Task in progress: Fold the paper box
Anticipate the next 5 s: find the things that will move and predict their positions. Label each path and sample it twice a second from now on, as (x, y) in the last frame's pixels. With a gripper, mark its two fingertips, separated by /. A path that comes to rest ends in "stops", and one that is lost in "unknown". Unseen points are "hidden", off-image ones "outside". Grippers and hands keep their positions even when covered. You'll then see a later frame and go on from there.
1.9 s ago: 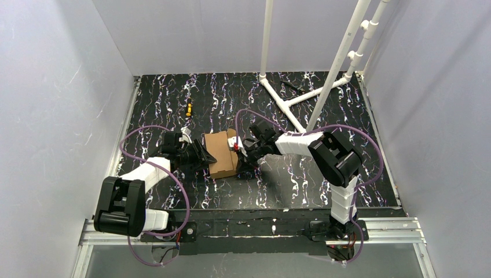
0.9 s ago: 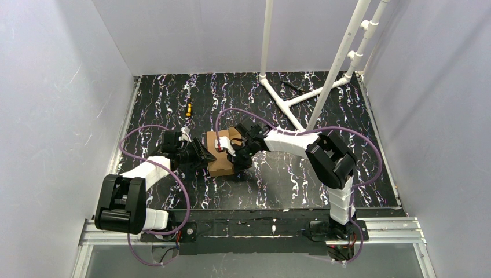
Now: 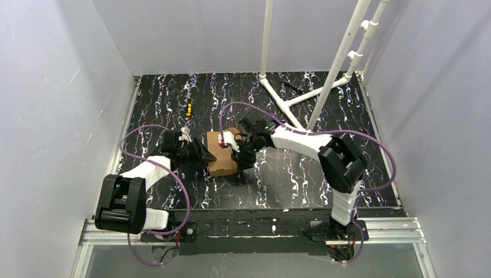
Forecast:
robot's left gripper: (208, 164)/(215, 159) (202, 161)/(214, 152) (195, 150)/(208, 139) (200, 147)/(210, 137) (203, 145)/(211, 136) (204, 143)/(211, 135) (205, 142)/(213, 135) (205, 143)/(216, 135) (196, 137)/(210, 129) (203, 147)/(225, 151) (201, 148)/(223, 149)
robot's right gripper: (238, 170)/(237, 163) (242, 140)/(244, 131) (235, 136)/(239, 128) (234, 132)/(238, 125) (234, 135)/(235, 130) (234, 137)/(235, 133) (236, 139)/(237, 136) (237, 142)/(237, 140) (238, 142)/(240, 138) (242, 143)/(244, 138) (242, 140)/(244, 134)

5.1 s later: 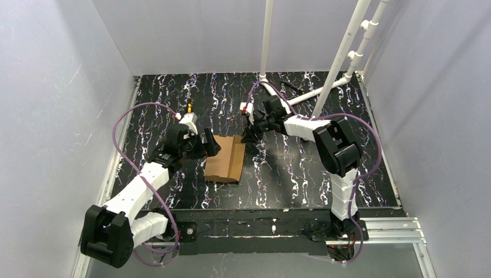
robot's left gripper: (200, 150)/(220, 147) (203, 148)/(221, 145) (207, 148)/(225, 147) (210, 148)/(228, 149) (209, 148)/(227, 149) (210, 149)/(226, 150) (211, 149)/(225, 149) stops

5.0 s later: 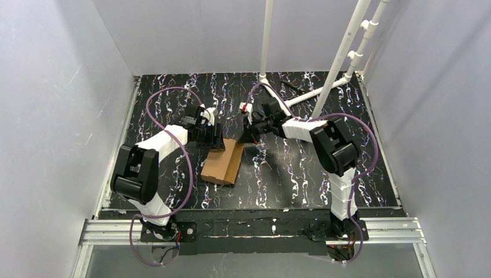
robot's left gripper: (214, 148)/(225, 149) (214, 149)/(226, 148) (213, 149)/(226, 148) (210, 143)/(227, 141) (203, 154)/(219, 149) (211, 156)/(222, 150) (215, 156)/(222, 152) (212, 155)/(223, 149) (201, 152)/(214, 143) (210, 168)/(218, 161) (217, 173)/(223, 168)
robot's right gripper: (237, 142)/(237, 142) (238, 142)/(238, 141) (241, 139)/(242, 137) (253, 155)/(253, 155) (249, 150)/(249, 150) (242, 153)/(242, 153) (236, 149)/(236, 149) (240, 148)/(240, 148) (247, 152)/(247, 152) (246, 170)/(246, 170) (242, 173)/(242, 173)

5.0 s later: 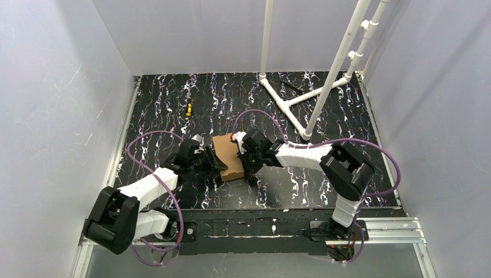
robot's left gripper: (221, 172)/(227, 167) (217, 168)/(227, 161) (208, 152)/(222, 141) (217, 149)/(224, 142) (213, 150)/(224, 140) (208, 165)/(219, 155) (219, 164)/(228, 157) (205, 158)/(223, 152) (207, 148)/(229, 145) (215, 147)/(238, 148) (222, 148)/(244, 150)
robot's right gripper: (244, 172)/(244, 172) (254, 160)/(254, 160) (242, 130)/(242, 130) (233, 133)/(233, 133) (242, 133)/(242, 133) (253, 151)/(253, 151) (243, 161)/(243, 161) (251, 148)/(251, 148) (259, 141)/(260, 139) (263, 142)/(264, 139) (266, 140)/(267, 138)

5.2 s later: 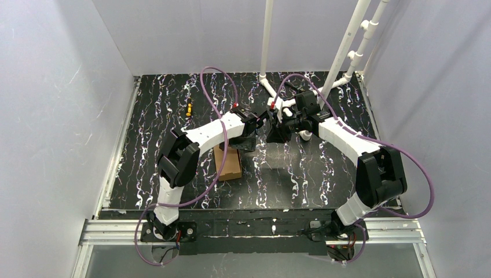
brown cardboard box: (228, 157) (219, 159) (208, 162) (207, 162) (207, 162) (204, 162) (202, 161) stops
robot's left gripper: (223, 149)/(242, 151) (218, 153)/(231, 155) (207, 153)/(219, 154) (201, 155)/(221, 156) (206, 156)/(224, 161) (209, 156)/(219, 159) (210, 157)/(215, 159) (211, 157)/(212, 157) (202, 150)/(222, 156) (201, 156)/(214, 161) (203, 156)/(207, 157)
robot's right gripper: (266, 141)/(267, 138) (266, 143)/(267, 141) (264, 146)/(264, 144) (260, 153)/(260, 151) (259, 155)/(260, 153) (259, 156)/(259, 154) stops

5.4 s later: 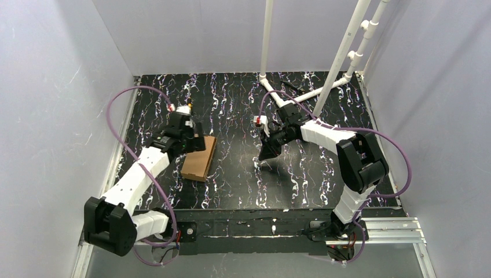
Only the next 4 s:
brown cardboard box: (199, 157) (199, 157) (201, 158) (218, 164) stops
robot's left gripper: (183, 147)/(202, 145) (174, 150)/(177, 147) (185, 156)/(188, 154) (198, 158)/(201, 156) (197, 160)/(200, 157) (202, 164)/(205, 161) (192, 158)/(200, 152) (201, 169)/(203, 168) (211, 172)/(213, 171)
robot's right gripper: (258, 159)/(259, 158) (239, 155)/(239, 155) (224, 144)/(224, 144) (221, 137)/(221, 137) (235, 137)/(235, 137) (228, 152)/(228, 152) (242, 134)/(243, 133) (240, 153)/(240, 153) (235, 158)/(235, 158)

